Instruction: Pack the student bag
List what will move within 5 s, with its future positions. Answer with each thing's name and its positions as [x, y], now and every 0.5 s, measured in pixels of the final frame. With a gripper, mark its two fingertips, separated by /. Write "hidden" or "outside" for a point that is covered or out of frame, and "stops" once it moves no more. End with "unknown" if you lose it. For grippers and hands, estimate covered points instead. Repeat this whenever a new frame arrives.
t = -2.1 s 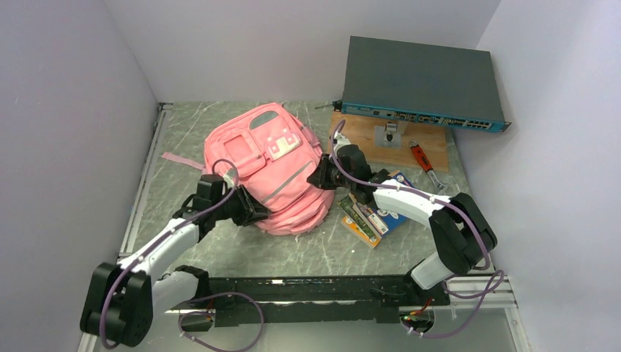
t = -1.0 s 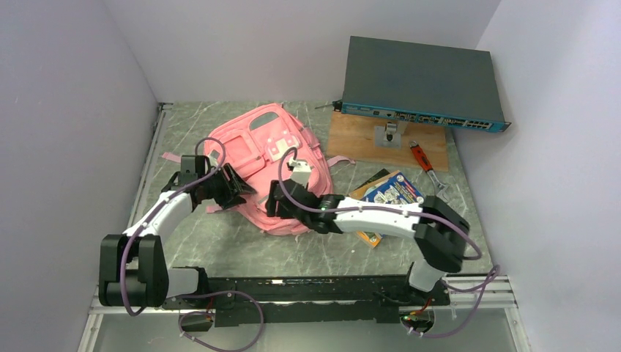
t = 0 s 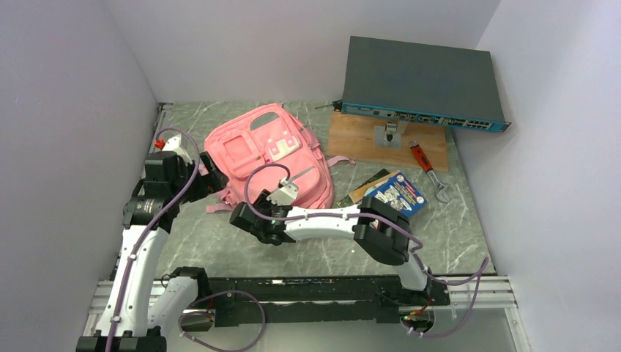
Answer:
robot's left gripper: [201, 188]/[227, 178] [202, 192]/[227, 183] [209, 199]/[233, 190] [238, 203]/[255, 192] [241, 206]/[257, 194] [241, 206]/[257, 195] [252, 210]/[267, 200] [261, 209]/[272, 201] [261, 209]/[267, 205] [247, 207]/[254, 202] [249, 209]/[262, 202]
robot's right gripper: [253, 205]/[261, 210] [259, 200]/[264, 204] [269, 201]/[271, 203] [283, 204]/[288, 206] [278, 203]/[287, 207] [281, 204]/[286, 207] [285, 207]/[285, 207] [275, 212]/[275, 212] [286, 214]/[287, 214] [305, 204]/[305, 204] [300, 212]/[305, 208]

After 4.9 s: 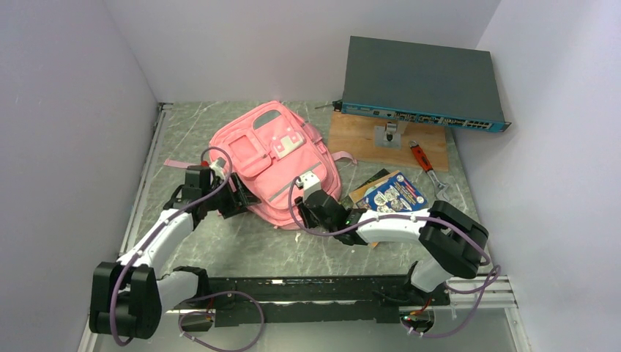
pink backpack: [276, 164] [276, 164] [274, 165] [272, 167] [268, 170] stops
robot's left gripper: [247, 208]/[260, 201] [271, 218]/[285, 205] [272, 212]/[282, 200] [259, 205]/[259, 205] [237, 206]/[237, 206] [234, 210]/[248, 197] [267, 220]/[274, 203] [277, 215]/[281, 203] [270, 207]/[270, 207] [263, 210]/[263, 210] [268, 206]/[268, 206]
robot's right gripper: [299, 212]/[306, 208] [299, 211]/[300, 211] [296, 214]/[296, 213] [296, 210]/[297, 210] [310, 203]/[310, 203] [310, 203]/[310, 203] [308, 206]/[309, 205] [307, 207]/[307, 207] [303, 209]/[303, 209] [303, 201]/[303, 201] [304, 193]/[307, 192]

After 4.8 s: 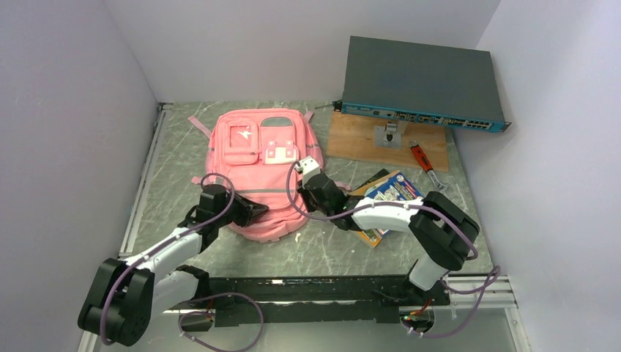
pink backpack: [265, 174] [268, 173] [271, 174] [274, 175] [268, 173] [264, 171] [264, 171] [264, 168] [268, 166] [276, 162] [279, 158]
robot's left gripper: [267, 208]/[267, 208] [271, 202]/[271, 202] [271, 194]/[271, 194] [270, 191]/[270, 191] [273, 188]/[273, 188] [273, 183]/[279, 179] [221, 187]/[246, 182] [178, 192]/[207, 179] [196, 195]/[224, 183] [213, 213]/[231, 197] [223, 208]/[235, 200]
robot's right gripper: [304, 194]/[304, 193] [309, 200]/[328, 192] [303, 198]/[325, 194] [298, 188]/[315, 189] [295, 181]/[301, 183] [307, 175]/[309, 175] [285, 213]/[304, 200] [267, 238]/[279, 215] [279, 224]/[280, 222] [303, 215]/[303, 214] [308, 208]/[308, 207]

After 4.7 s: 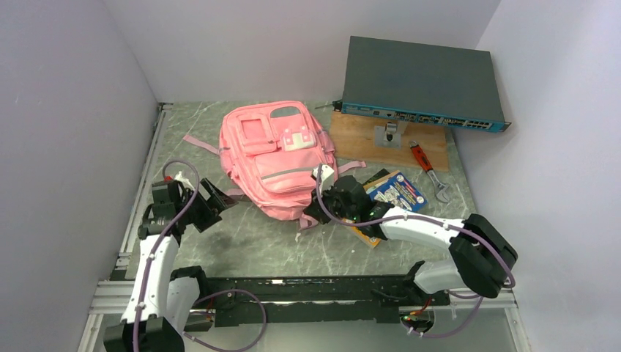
pink backpack: [278, 159] [280, 157] [282, 155] [284, 153] [283, 154] [277, 156] [277, 159] [284, 159] [290, 159] [293, 159] [283, 161]
robot's left gripper: [220, 217]/[236, 202] [225, 197]/[234, 192] [228, 181]/[243, 178] [239, 172]/[247, 173] [244, 173]/[244, 173] [252, 191]/[252, 191] [276, 212]/[276, 212] [262, 200]/[276, 202] [251, 199]/[262, 188] [265, 191]/[267, 188] [261, 185]/[261, 185]
robot's right gripper: [305, 209]/[306, 209] [311, 204]/[311, 204] [315, 201]/[315, 201] [315, 200]/[316, 200] [315, 199]/[316, 199] [318, 199]/[319, 199] [317, 199]/[318, 198] [320, 200]/[322, 199] [325, 201]/[327, 200] [325, 202]/[326, 201] [317, 202]/[328, 195]

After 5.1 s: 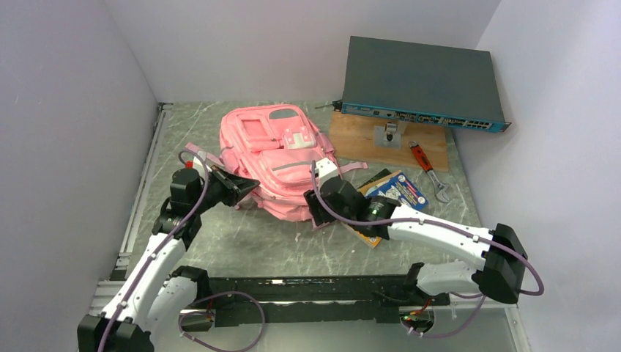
pink backpack: [278, 161] [270, 163] [263, 164] [264, 165] [266, 165] [267, 165] [266, 165] [261, 167] [257, 169] stops
robot's left gripper: [258, 182]/[258, 182] [255, 183]/[255, 183] [259, 193]/[259, 193] [267, 195]/[267, 195] [267, 194]/[267, 194] [269, 193]/[269, 193] [267, 195]/[267, 195] [255, 202]/[255, 202] [243, 205]/[245, 204] [268, 202]/[277, 205] [278, 210]/[293, 222]
robot's right gripper: [311, 210]/[327, 200] [283, 216]/[303, 206] [295, 192]/[313, 186] [274, 222]/[295, 211] [275, 212]/[293, 209] [272, 210]/[284, 208] [279, 207]/[280, 207] [289, 221]/[289, 221] [304, 216]/[305, 216] stops

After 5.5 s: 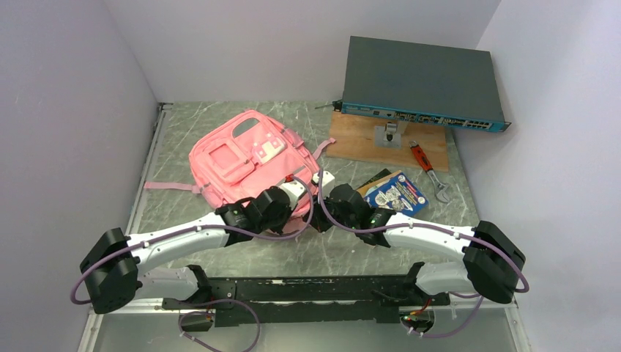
pink backpack: [254, 170] [252, 172] [249, 175] [247, 178] [245, 180] [242, 180] [241, 184] [244, 186] [244, 184] [245, 182] [246, 180]
robot's left gripper: [283, 215]/[287, 217] [267, 209]/[267, 209] [257, 202]/[257, 202] [258, 198]/[278, 211] [278, 192]/[296, 205] [276, 197]/[276, 197] [269, 192]/[269, 192] [271, 184]/[271, 184] [277, 189]/[277, 189] [253, 196]/[276, 210] [251, 195]/[251, 195]
robot's right gripper: [304, 218]/[304, 218] [311, 203]/[311, 203] [315, 186]/[315, 186] [306, 189]/[306, 189] [300, 195]/[301, 195] [302, 191]/[303, 191] [301, 165]/[301, 165] [305, 183]/[323, 172] [282, 183]/[297, 166] [286, 165]/[287, 164] [291, 173]/[296, 172]

